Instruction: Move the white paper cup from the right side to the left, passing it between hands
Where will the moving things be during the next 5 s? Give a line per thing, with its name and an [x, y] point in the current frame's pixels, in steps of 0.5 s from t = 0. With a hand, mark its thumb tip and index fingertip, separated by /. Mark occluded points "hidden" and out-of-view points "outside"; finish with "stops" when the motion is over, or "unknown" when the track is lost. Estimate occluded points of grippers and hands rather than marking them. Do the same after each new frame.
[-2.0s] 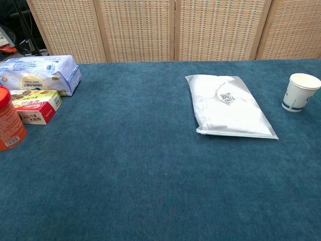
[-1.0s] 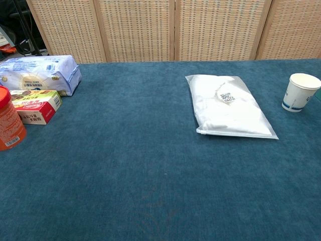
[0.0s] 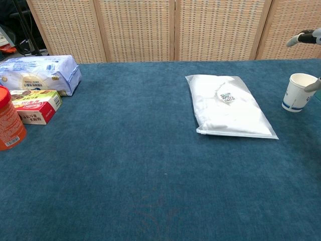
white paper cup: [300, 92] [300, 92] [300, 92] [300, 92] [300, 92] [301, 93] [298, 90] [280, 76] [235, 70] [181, 88] [164, 101]
right robot hand: [305, 90]/[287, 45] [305, 87]/[290, 54] [310, 90]/[296, 61] [311, 93]/[298, 67] [311, 96]/[298, 71] [310, 96]/[301, 75] [307, 91]/[299, 72] [290, 77]/[280, 57] [244, 70]/[233, 49] [191, 88]/[181, 66] [172, 101]/[165, 80]

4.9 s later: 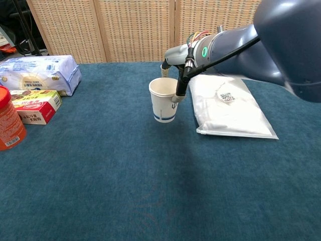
white paper cup: [164, 99] [162, 109] [162, 115] stops
left robot hand: outside outside outside outside outside outside [0, 126]/[44, 74] [47, 115]/[87, 64] [99, 112]/[130, 69] [128, 116]/[150, 81] [146, 119]/[162, 84]
right robot hand: [173, 99]/[165, 78] [170, 109]/[165, 88] [173, 121]/[166, 93] [206, 98]/[196, 63] [283, 85]/[266, 36] outside outside outside outside outside outside

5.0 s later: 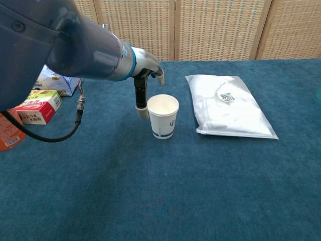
white paper cup: [162, 116] [162, 116] [162, 116] [161, 116] [151, 106] [117, 78] [77, 79] [50, 83] [52, 85] [54, 83] [57, 94]
left robot hand: [146, 119]/[162, 84] [151, 123]/[165, 90] [156, 122]/[168, 95] [155, 119]/[164, 96] [143, 108]/[153, 85] [108, 80]/[116, 57] [67, 80]/[75, 58] [40, 84]/[48, 63] [45, 90]/[52, 66] [47, 88]/[54, 64] [49, 98]/[57, 72]

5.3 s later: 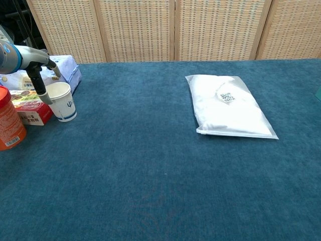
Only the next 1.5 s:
left robot hand: [51, 103]/[59, 76] [59, 89]/[70, 55] [37, 69]/[59, 14] outside

